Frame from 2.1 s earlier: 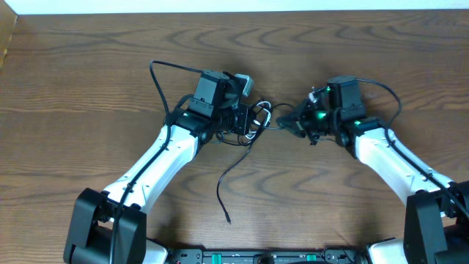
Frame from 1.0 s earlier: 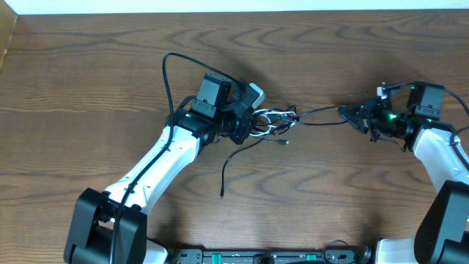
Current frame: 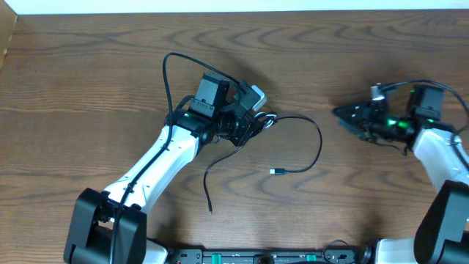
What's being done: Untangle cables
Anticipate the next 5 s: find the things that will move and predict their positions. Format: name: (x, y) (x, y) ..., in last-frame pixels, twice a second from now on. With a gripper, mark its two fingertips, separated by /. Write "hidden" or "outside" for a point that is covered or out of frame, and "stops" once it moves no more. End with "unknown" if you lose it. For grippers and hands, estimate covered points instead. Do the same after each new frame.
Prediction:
white cable: (261, 122) (261, 123) (255, 120) (254, 119) (258, 120) (271, 122) (255, 117) (260, 111) (266, 103) (265, 104) (266, 110)
long black cable: (264, 143) (264, 146) (261, 146) (261, 146) (266, 146) (274, 144) (257, 143) (263, 139) (273, 134) (276, 133) (278, 138)
short black cable: (245, 128) (246, 128) (241, 128) (242, 129) (250, 129) (274, 129) (263, 133) (267, 127) (274, 118) (275, 119) (278, 126)
robot's left gripper: (260, 123)/(260, 124) (266, 124)/(267, 125) (266, 124)/(267, 125) (266, 123)/(267, 124) (262, 122)/(263, 123) (258, 120)/(259, 121) (255, 119)/(256, 120) (260, 103)/(261, 103) (271, 100)/(272, 101) (267, 102)/(267, 102) (272, 106)/(273, 106)
robot's right gripper: (330, 112)/(334, 119) (274, 118)/(279, 123) (266, 119)/(269, 123) (261, 115)/(265, 120) (273, 121)/(273, 121) (335, 123)/(335, 123) (353, 124)/(358, 135) (294, 127)/(306, 136) (306, 118)/(311, 121) (310, 109)/(325, 112) (285, 111)/(301, 96)

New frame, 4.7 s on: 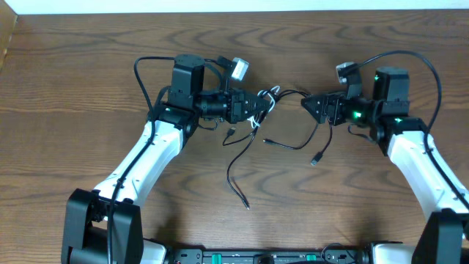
white cable: (264, 105) (268, 113) (274, 113) (283, 101) (289, 92) (289, 92) (289, 92) (290, 92) (290, 91) (292, 89) (288, 92)
long black cable: (275, 133) (279, 141) (287, 142) (295, 133) (297, 128) stops
short black cable: (273, 121) (281, 129) (290, 128) (298, 118) stops
robot's left gripper: (269, 104)/(269, 104) (274, 106)/(275, 106) (284, 113)/(284, 113) (280, 107)/(286, 110) (257, 111)/(270, 110) (240, 101)/(251, 102) (269, 109)/(279, 112) (275, 95)/(283, 98) (281, 95)/(288, 98) (278, 94)/(283, 96) (281, 93)/(282, 94)
robot's right gripper: (301, 101)/(319, 96) (279, 112)/(293, 95) (283, 98)/(284, 97) (294, 91)/(294, 91) (300, 90)/(300, 90) stops

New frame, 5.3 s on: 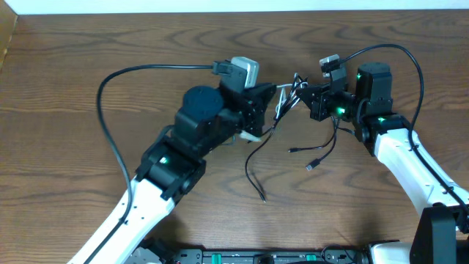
white cable: (282, 99) (286, 100) (286, 100) (287, 100) (285, 99) (279, 102) (272, 116) (262, 121) (254, 129) (250, 136) (250, 139)
long black cable: (292, 130) (294, 129) (294, 129) (293, 129) (292, 130) (290, 138) (286, 159) (281, 164) (274, 168) (269, 168) (267, 167)
short black cable: (298, 117) (299, 116) (299, 116) (298, 116) (296, 118) (294, 125) (287, 146) (281, 153) (273, 160) stops
robot's left gripper: (274, 86)/(276, 86) (257, 83)/(262, 84) (263, 121)/(275, 126) (281, 124)/(283, 124) (275, 117)/(276, 118) (263, 94)/(265, 95) (262, 91)/(263, 91) (239, 85)/(243, 85) (239, 87)/(248, 89) (209, 70)/(241, 73) (209, 83)/(230, 82)
robot's right gripper: (298, 91)/(298, 91) (300, 91)/(300, 91) (302, 91)/(302, 91) (302, 91)/(302, 91) (301, 93)/(301, 93) (293, 102)/(293, 102) (282, 127)/(282, 127) (281, 134)/(281, 134) (267, 145)/(267, 145) (258, 143)/(274, 143) (255, 136)/(274, 136)

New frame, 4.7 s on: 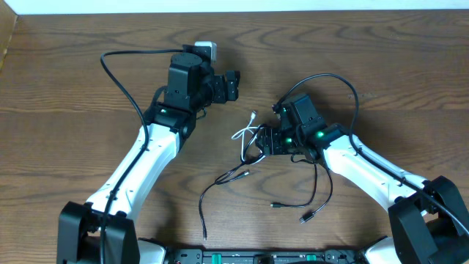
white cable: (249, 139) (251, 139) (252, 139) (252, 138) (252, 136) (250, 135) (250, 134) (250, 133) (251, 123) stops
long black cable: (267, 168) (266, 166) (266, 166) (265, 164) (263, 162) (261, 160) (259, 156) (259, 155) (258, 144) (260, 144) (262, 145)
short black cable: (271, 164) (270, 161) (270, 161) (268, 159) (266, 157) (265, 156) (265, 153) (265, 152) (264, 142) stops
robot's left gripper: (208, 73)/(239, 74) (229, 99)/(230, 99) (251, 136)/(254, 136) (229, 131)/(237, 131) (222, 119)/(240, 121) (225, 132)/(246, 134) (237, 128)/(239, 128) (230, 135)/(241, 136) (239, 129)/(240, 129) (245, 125)/(246, 125) (247, 127)/(248, 127)
robot's right gripper: (256, 142)/(276, 142) (262, 127)/(268, 127) (266, 134)/(266, 134) (260, 130)/(264, 130) (258, 129)/(273, 130) (259, 128)/(278, 130) (265, 128)/(279, 128) (266, 128)/(279, 128) (266, 128)/(281, 126) (265, 124)/(280, 122) (262, 116)/(279, 114)

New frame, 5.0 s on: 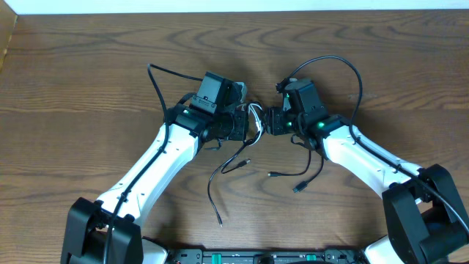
white cable: (253, 122) (254, 122) (255, 120) (256, 113) (256, 113) (253, 114) (250, 114) (248, 114) (276, 120) (265, 114) (256, 117)
long black cable: (262, 145) (265, 145) (268, 144) (267, 142) (267, 140) (255, 135) (246, 129) (233, 114) (260, 108) (241, 113) (231, 116)
short black cable: (265, 139) (267, 139) (270, 135) (270, 133) (270, 132) (263, 133) (256, 131) (247, 120) (275, 116) (251, 119) (241, 123)
robot's left gripper: (247, 127)/(248, 127) (249, 128)/(250, 128) (250, 128)/(252, 128) (243, 123)/(246, 124) (239, 124)/(252, 126) (210, 118)/(229, 120) (198, 116)/(220, 117) (166, 115)/(188, 112) (141, 118)/(163, 113) (169, 112)/(191, 108) (186, 106)/(207, 101)
robot's right gripper: (262, 116)/(279, 114) (260, 115)/(276, 113) (262, 111)/(272, 110) (267, 112)/(267, 112) (268, 113)/(268, 113) (269, 114)/(269, 114) (265, 114)/(265, 114) (290, 111)/(290, 111) (342, 103)/(342, 103) (286, 105)/(286, 105) (254, 113)/(274, 108)

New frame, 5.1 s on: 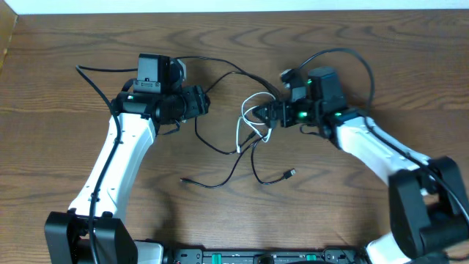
white cable: (255, 119) (258, 120) (259, 120) (258, 120) (255, 117) (251, 99) (248, 89) (247, 108) (245, 127) (245, 131) (246, 131)
long black cable: (230, 116) (231, 116) (232, 117) (231, 117) (230, 116) (225, 111) (222, 109) (222, 116) (223, 123) stops
robot's left gripper: (190, 107)/(211, 101) (211, 110)/(216, 109) (187, 111)/(204, 108) (182, 99)/(199, 95) (170, 101)/(194, 96) (172, 103)/(199, 96) (166, 105)/(195, 96) (163, 106)/(192, 96) (167, 103)/(197, 95) (200, 99)/(208, 98) (208, 101)/(227, 101)
robot's right gripper: (255, 110)/(278, 104) (288, 99)/(288, 99) (260, 117)/(268, 115) (264, 116)/(274, 114) (259, 119)/(259, 119) (249, 100)/(249, 100) (252, 72)/(252, 72) (239, 109)/(241, 108) (248, 106)/(260, 103) (277, 99)/(286, 101) (268, 108)/(270, 109)

